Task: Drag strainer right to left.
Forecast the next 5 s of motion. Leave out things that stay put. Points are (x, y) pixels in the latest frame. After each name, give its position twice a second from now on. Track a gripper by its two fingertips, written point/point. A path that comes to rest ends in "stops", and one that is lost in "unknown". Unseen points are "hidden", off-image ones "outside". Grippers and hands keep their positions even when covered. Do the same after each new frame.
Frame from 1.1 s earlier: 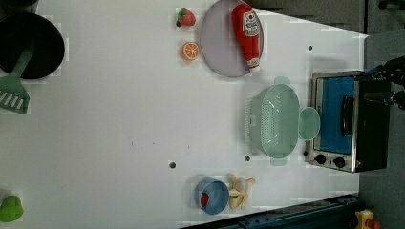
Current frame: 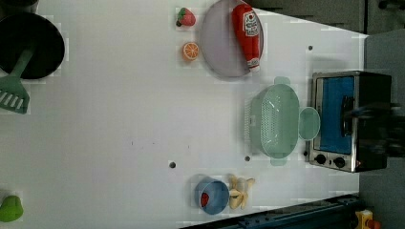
green oval strainer: (275, 121) (275, 121) (275, 121) (275, 121) (265, 120) (250, 120) (234, 121) (216, 121) (196, 118) (172, 119) (160, 123)
black robot gripper: (344, 114)/(357, 146) (282, 124)/(294, 150) (270, 105)/(275, 132) (262, 110)/(263, 136) (251, 109)/(252, 136) (233, 109)/(235, 137) (216, 110)/(217, 139) (196, 108)/(197, 139) (174, 103)/(176, 136) (143, 105)/(146, 137) (139, 110)/(144, 142)

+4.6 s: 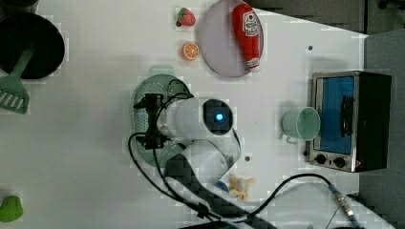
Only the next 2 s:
green oval strainer: (165, 120) (158, 123) (152, 127) stops
black robot gripper: (134, 106)/(136, 139) (142, 112)/(148, 144) (149, 117)/(158, 149) outside outside

